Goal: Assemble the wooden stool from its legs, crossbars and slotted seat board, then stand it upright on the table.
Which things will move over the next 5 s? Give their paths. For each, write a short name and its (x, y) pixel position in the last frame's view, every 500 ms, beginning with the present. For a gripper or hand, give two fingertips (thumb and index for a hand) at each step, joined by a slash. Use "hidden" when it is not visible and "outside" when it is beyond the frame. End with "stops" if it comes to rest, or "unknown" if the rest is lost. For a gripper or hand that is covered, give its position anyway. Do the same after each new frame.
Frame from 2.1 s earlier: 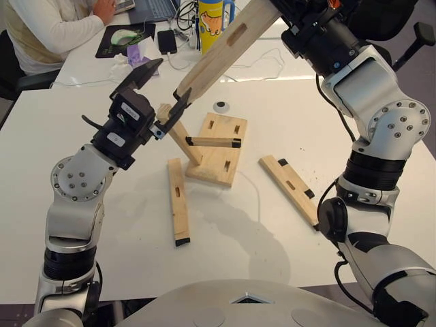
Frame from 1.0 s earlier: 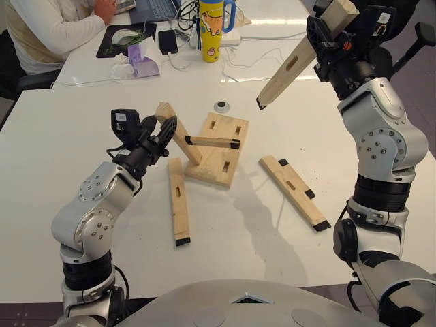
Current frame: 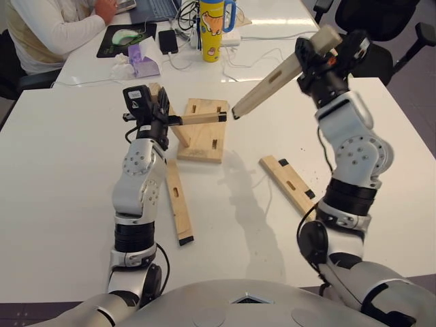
slotted wooden seat board: (204, 130) (217, 130) (220, 127) (222, 126) (221, 127) (221, 129) (222, 128) (224, 128) stops
wooden stool leg: (169, 116) (186, 115) (190, 110) (194, 107) (195, 109) (196, 110) (197, 110) (199, 110) (203, 111) stops
wooden stool leg: (284, 73) (265, 108) (260, 99) (257, 93) (256, 100) (256, 108) (256, 108) (259, 109) (264, 112) stops
black-tipped wooden crossbar: (199, 119) (215, 117) (220, 111) (224, 106) (225, 109) (227, 112) (228, 112) (230, 113) (233, 114) stops
left gripper: (148, 89)/(163, 87) (166, 89)/(179, 87) (168, 81)/(183, 78) (171, 74)/(186, 71) (176, 75)/(190, 73) (181, 76)/(194, 74) (181, 77)/(194, 75) (182, 77)/(195, 76) (186, 78)/(199, 77) stops
right gripper: (300, 38)/(322, 33) (276, 78)/(294, 75) (265, 69)/(283, 65) (256, 62)/(274, 60) (259, 70)/(277, 68) (262, 78)/(279, 76) (263, 79)/(280, 77) (266, 80)/(283, 79) (273, 84)/(289, 84) (270, 85)/(287, 85) (269, 86)/(286, 86)

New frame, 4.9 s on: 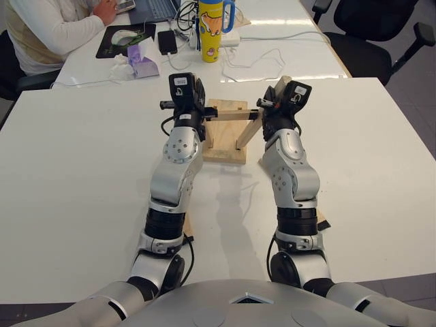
slotted wooden seat board: (225, 131) (225, 131) (223, 131) (222, 131) (221, 133) (221, 134) (217, 134) stops
wooden stool leg: (202, 112) (202, 113) (200, 114) (197, 116) (191, 117) (193, 118) (188, 122) stops
wooden stool leg: (262, 114) (261, 114) (260, 115) (257, 115) (253, 116) (254, 117) (249, 117) stops
black-tipped wooden crossbar: (232, 115) (232, 116) (230, 117) (227, 118) (222, 119) (224, 120) (220, 123) stops
left gripper: (187, 79)/(200, 78) (188, 80)/(201, 80) (187, 82)/(201, 81) (181, 84)/(195, 83) (170, 88)/(185, 87) (171, 87)/(200, 84) (166, 31)/(198, 30) (217, 47)/(227, 46) (219, 72)/(223, 72) (225, 90)/(229, 89) (223, 103)/(227, 104)
right gripper: (270, 86)/(286, 86) (268, 87)/(285, 87) (266, 87)/(283, 87) (261, 88)/(278, 87) (254, 90)/(272, 88) (258, 90)/(275, 89) (251, 92)/(268, 91) (251, 92)/(268, 91) stops

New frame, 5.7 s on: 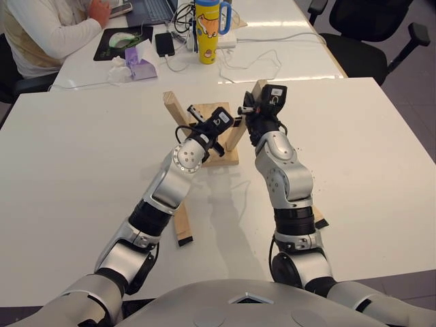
slotted wooden seat board: (213, 134) (210, 134) (211, 134) (212, 134) (221, 131) stops
wooden stool leg: (185, 123) (181, 124) (182, 125) (183, 125) (194, 120) (193, 119) (201, 117) stops
wooden stool leg: (245, 117) (242, 115) (243, 115) (244, 114) (254, 113) (254, 113) (260, 113) stops
black-tipped wooden crossbar: (216, 124) (212, 124) (212, 125) (214, 125) (224, 121) (224, 121) (230, 120) stops
left gripper: (221, 122)/(224, 123) (190, 36)/(195, 36) (131, 74)/(136, 73) (143, 109)/(147, 109) (179, 121)/(183, 121) (166, 109)/(170, 109) (176, 101)/(180, 101) (173, 106)/(177, 106) (162, 110)/(166, 110) stops
right gripper: (247, 91)/(264, 90) (242, 91)/(260, 88) (242, 90)/(260, 87) (242, 90)/(261, 87) (253, 88)/(271, 86) (253, 88)/(271, 86) (260, 88)/(278, 86) (260, 88)/(278, 86) outside outside outside

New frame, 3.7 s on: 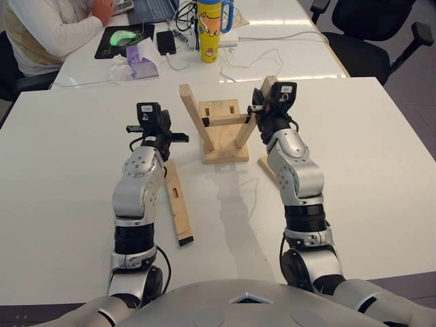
wooden stool leg: (198, 118) (199, 118) (200, 117) (200, 117) (201, 117) (201, 117) (201, 117) (203, 118) (207, 119) stops
wooden stool leg: (256, 112) (258, 113) (259, 113) (260, 114) (261, 116) (260, 115) (259, 110) (261, 109) (264, 109) (269, 112) (268, 110)
black-tipped wooden crossbar: (227, 121) (228, 121) (229, 121) (230, 121) (230, 121) (230, 121) (229, 119) (232, 118) (235, 120) (240, 121) (238, 119)
left gripper: (163, 110)/(167, 110) (161, 110)/(165, 110) (159, 110)/(164, 110) (155, 98)/(160, 98) (142, 42)/(147, 42) (148, 17)/(153, 17) (181, 38)/(186, 38) outside (193, 59)/(198, 59) (188, 62)/(192, 61) (164, 64)/(168, 63)
right gripper: (255, 89)/(274, 86) outside outside outside outside (283, 5)/(289, 5) (280, 19)/(285, 19) outside (266, 46)/(270, 45) (289, 38)/(294, 36) (340, 1)/(345, 0)
human hand: (108, 2)/(113, 5) (109, 2)/(114, 5) (110, 2)/(116, 4) (111, 2)/(117, 4) (112, 2)/(117, 5) (113, 2)/(118, 5) (113, 2)/(119, 5) (114, 2)/(119, 6) (113, 3)/(118, 6) (117, 4)/(123, 7) (113, 2)/(118, 4)

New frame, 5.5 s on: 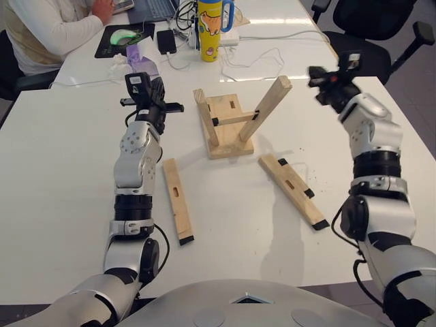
slotted wooden seat board: (225, 126) (232, 156) (232, 156) (230, 155) (232, 149) (234, 147) (234, 147) (230, 141) (222, 136) (223, 140) (228, 161)
wooden stool leg: (206, 118) (189, 129) (189, 128) (187, 124) (191, 106) (193, 103) (193, 103) (197, 91) (206, 74) (212, 78) (238, 95)
wooden stool leg: (265, 109) (243, 160) (243, 160) (235, 159) (216, 146) (214, 142) (214, 142) (199, 127) (180, 104) (182, 105) (190, 113)
black-tipped wooden crossbar: (235, 119) (215, 149) (215, 149) (212, 146) (204, 126) (204, 122) (204, 122) (198, 107) (195, 93) (199, 96) (216, 109)
wooden stool leg: (294, 193) (294, 193) (294, 193) (294, 193) (296, 194) (296, 194) (296, 194) (296, 194) (296, 195) (296, 197) (300, 205)
left gripper: (156, 78)/(160, 78) (136, 79)/(140, 78) (172, 137)/(174, 139) (192, 141)/(194, 143) (172, 90)/(174, 91) (175, 104)/(177, 105) (193, 143)/(195, 145) (196, 159)/(198, 161) (175, 129)/(177, 131) (178, 129)/(180, 131) (179, 129)/(181, 131)
right gripper: (309, 69)/(311, 67) (234, 102)/(236, 99) (253, 102)/(255, 99) (242, 133)/(243, 131) (261, 127)/(263, 125) (281, 130)/(283, 128) (277, 137)/(279, 135) (270, 141)/(272, 139) (229, 137)/(231, 135) (239, 137)/(241, 134) (228, 183)/(230, 180)
human hand: (109, 2)/(114, 4) (111, 2)/(116, 4) (113, 2)/(118, 4) (112, 2)/(116, 4) (111, 2)/(116, 4) (110, 2)/(115, 4) (111, 2)/(117, 5) (112, 3)/(117, 6) (128, 25)/(137, 33) stops

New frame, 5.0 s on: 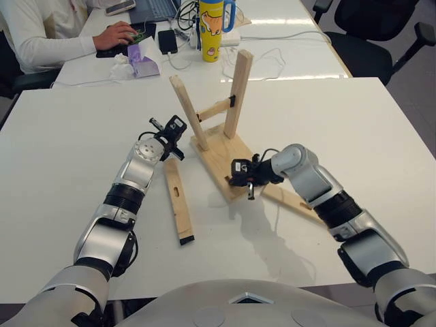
wooden stool leg: (238, 95) (243, 99) stops
wooden stool leg: (300, 205) (310, 212) stops
black-tipped wooden crossbar: hidden (296, 178) (296, 178) (296, 178) (296, 178) (296, 178) (293, 174) (277, 148) (244, 100) (224, 115) (219, 117)
left gripper: (179, 129)/(181, 131) (177, 134)/(179, 136) (166, 136)/(168, 138) (155, 149)/(159, 149) (151, 153)/(155, 153) (153, 153)/(157, 153) (153, 152)/(157, 152) (170, 144)/(173, 144) (209, 125)/(211, 127) (219, 118)/(222, 119) (212, 107)/(217, 105)
right gripper: (228, 183)/(230, 180) (260, 142)/(262, 140) (251, 168)/(253, 166) (293, 108)/(295, 105) (298, 180)/(305, 174) (295, 185)/(305, 178) (291, 182)/(302, 175) (276, 160)/(287, 153) (245, 125)/(258, 113) (225, 134)/(237, 123) (221, 135)/(232, 123)

